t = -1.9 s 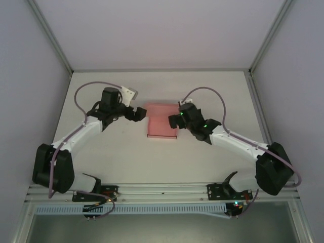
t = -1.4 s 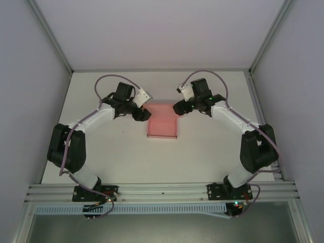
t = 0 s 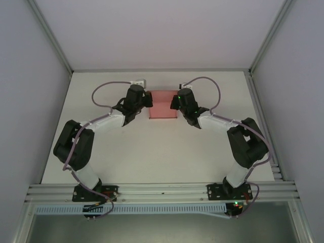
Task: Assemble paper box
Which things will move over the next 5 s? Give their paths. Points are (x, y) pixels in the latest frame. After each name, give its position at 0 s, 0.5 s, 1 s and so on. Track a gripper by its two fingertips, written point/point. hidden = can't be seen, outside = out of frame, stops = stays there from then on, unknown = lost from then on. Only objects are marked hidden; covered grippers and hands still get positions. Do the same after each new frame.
pink paper box: (163, 104) (164, 108) (164, 115) (166, 119) (166, 122) (166, 121) (164, 120) (164, 119) (162, 120) (165, 117) (170, 116)
robot's left gripper: (150, 94)/(150, 94) (151, 99)/(151, 99) (152, 110)/(153, 110) (139, 112)/(156, 112) (138, 111)/(155, 108) (143, 121)/(156, 118) (148, 121)/(156, 118) (151, 118)/(153, 117) (150, 120)/(151, 119) (148, 120)/(152, 117) (160, 105)/(171, 119)
robot's right gripper: (176, 96)/(176, 96) (177, 101)/(177, 101) (178, 109)/(179, 109) (180, 113)/(180, 113) (178, 119)/(182, 118) (182, 129)/(194, 127) (186, 126)/(204, 126) (186, 122)/(202, 125) (171, 115)/(183, 120) (169, 117)/(173, 119) (178, 112)/(183, 116)

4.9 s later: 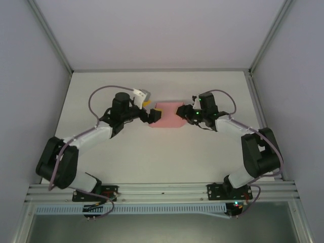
pink paper box: (168, 115) (176, 119) (177, 118) (178, 117) (172, 116) (166, 114) (159, 125) (156, 128) stops
robot's left gripper: (151, 102)/(163, 110) (168, 114)/(175, 133) (170, 116)/(178, 132) (175, 111)/(185, 124) (172, 114)/(178, 120) (169, 111)/(171, 119) (163, 123)/(163, 131) (163, 124)/(163, 134) (161, 120)/(160, 135) (156, 117)/(156, 133) (154, 118)/(155, 132)
robot's right gripper: (176, 112)/(180, 115) (184, 107)/(187, 112) (185, 112)/(190, 116) (185, 112)/(189, 117) (184, 109)/(188, 114) (189, 107)/(198, 111) (190, 109)/(199, 110) (190, 116)/(199, 116) (178, 124)/(186, 119) (177, 123)/(184, 117) (171, 126)/(177, 120)

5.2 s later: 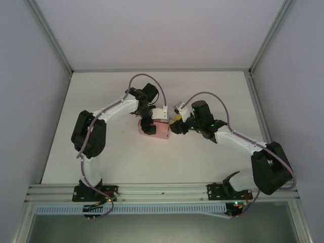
pink paper box: (154, 128) (155, 127) (155, 126) (156, 126) (157, 125) (158, 125) (158, 125) (160, 127) stops
robot's left gripper: (154, 118)/(155, 131) (155, 120)/(155, 130) (156, 121)/(156, 129) (156, 120)/(157, 129) (157, 120)/(158, 127) (157, 121)/(158, 127) (158, 121)/(159, 127) (160, 115)/(163, 127) (142, 105)/(156, 118) (139, 118)/(148, 122) (143, 124)/(144, 125)
robot's right gripper: (169, 124)/(174, 118) (172, 119)/(176, 115) (170, 119)/(174, 114) (172, 117)/(172, 116) (172, 115)/(172, 115) (172, 117)/(172, 117) (172, 117)/(173, 117) stops

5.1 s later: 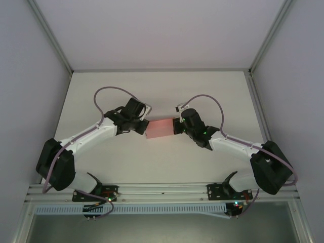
pink paper box: (160, 128) (159, 128) (158, 128) (158, 127) (160, 128) (164, 131) (168, 132) stops
robot's left gripper: (144, 123)/(144, 123) (143, 122)/(143, 122) (144, 120)/(144, 120) (144, 120)/(144, 120) (145, 122)/(145, 122) (150, 124)/(150, 124) (153, 125)/(153, 125) (148, 127)/(158, 131) (143, 118)/(159, 120) (150, 125)/(156, 124) (154, 124)/(155, 124)
robot's right gripper: (174, 119)/(174, 119) (173, 120)/(173, 120) (173, 121)/(173, 121) (172, 120)/(172, 120) (173, 121)/(173, 121) (167, 125)/(180, 121) (176, 123)/(187, 123) (177, 129)/(183, 130) (177, 128)/(183, 130) (177, 128)/(183, 130) (183, 126)/(190, 128)

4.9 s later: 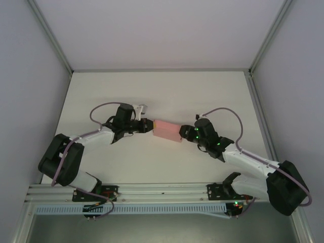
robot's left gripper: (154, 124)/(155, 124) (154, 124)/(155, 124) (154, 124)/(155, 124) (147, 112)/(160, 112) (114, 120)/(131, 117) (111, 123)/(128, 120) (107, 123)/(125, 119) (107, 123)/(125, 119) (107, 117)/(125, 113) (93, 108)/(112, 105) (91, 114)/(109, 112)
robot's right gripper: (181, 128)/(188, 130) (181, 127)/(187, 129) (183, 127)/(185, 127) (176, 117)/(189, 115) (162, 132)/(171, 119) (168, 131)/(169, 126) (167, 123)/(167, 117) (170, 131)/(170, 120) (163, 129)/(167, 111) (217, 100)/(237, 102) (219, 116)/(237, 119)

